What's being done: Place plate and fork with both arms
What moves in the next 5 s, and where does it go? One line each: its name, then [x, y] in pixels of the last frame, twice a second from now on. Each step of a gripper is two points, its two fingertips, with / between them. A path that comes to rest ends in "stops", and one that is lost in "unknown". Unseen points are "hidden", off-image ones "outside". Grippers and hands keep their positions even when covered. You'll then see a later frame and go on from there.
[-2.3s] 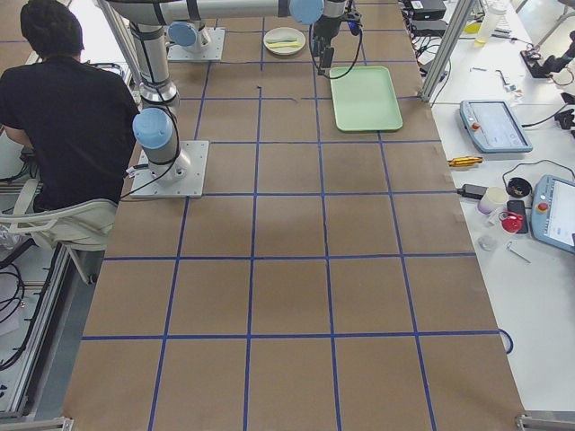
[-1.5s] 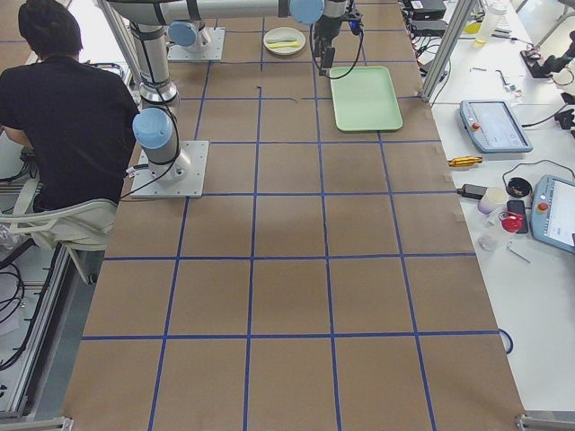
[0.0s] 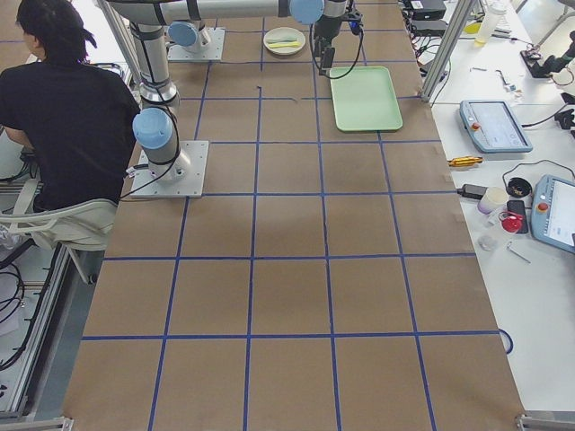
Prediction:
round white plate: [284, 40] [284, 40] [284, 40] [284, 40] [284, 40] [284, 40] [284, 40] [284, 40] [284, 40] [288, 40] [306, 41]
yellow plastic fork: [283, 44] [283, 44] [283, 44] [283, 44] [283, 44] [283, 44] [283, 44] [283, 44] [283, 44] [287, 44] [305, 44]
robot's left gripper: outside outside/[301, 1] outside/[300, 2] outside/[301, 1] outside outside [285, 13]/[289, 20] [279, 23]/[281, 29] [276, 27]/[278, 31] [278, 27]/[278, 27] [284, 20]/[284, 21]

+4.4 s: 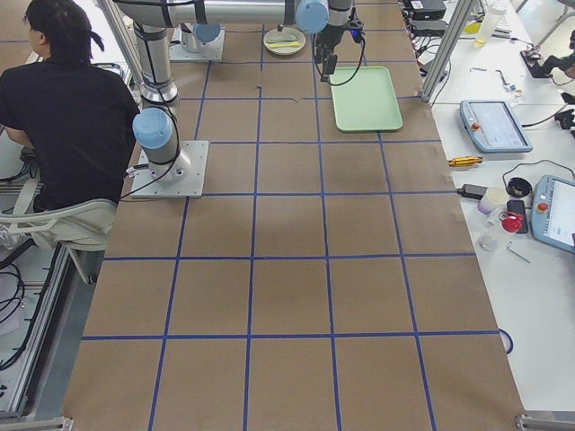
round white plate: [284, 40] [301, 41] [319, 41] [336, 41] [354, 65] [367, 82] [367, 89] [367, 95] stops
yellow plastic fork: [283, 44] [300, 44] [318, 45] [335, 45] [353, 69] [365, 87] [365, 93] [365, 100] stops
pale green spoon: [282, 39] hidden hidden hidden hidden [363, 80] [363, 86] [363, 93] [363, 93] hidden hidden
robot's left gripper: [277, 28]/[278, 29] [282, 23]/[282, 23] [295, 14]/[295, 14] [325, 26]/[325, 26] [350, 51]/[350, 51] [356, 71]/[357, 71] [358, 80]/[358, 80] [354, 58]/[358, 64] [338, 24]/[341, 32] [328, 20]/[330, 28] [328, 19]/[329, 27]
robot's right gripper: [318, 64]/[323, 81] [319, 65]/[324, 82] [319, 65]/[324, 82] [319, 66]/[325, 83] [319, 66]/[325, 83] [320, 66]/[325, 83] [321, 67]/[327, 84] [346, 76]/[352, 93] [359, 86]/[362, 97] [361, 91]/[363, 99] [360, 95]/[362, 104]

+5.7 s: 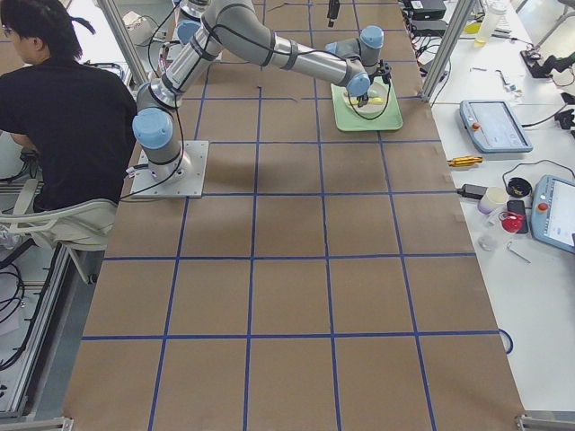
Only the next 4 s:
yellow plastic fork: [365, 101] [369, 95] [372, 92] [374, 107] [374, 117] [372, 119] stops
robot's left gripper: [327, 17]/[329, 26] [327, 14]/[328, 22] [327, 12]/[328, 20] [326, 11]/[327, 19] [323, 11]/[324, 19] [325, 6]/[326, 14] outside/[323, 1] outside outside
robot's right gripper: [358, 100]/[359, 107] [359, 100]/[359, 104] [366, 92]/[367, 96] [371, 111]/[372, 115] [363, 119]/[364, 123] [362, 107]/[365, 120] [343, 80]/[347, 96] [317, 59]/[320, 75] [309, 55]/[311, 72]

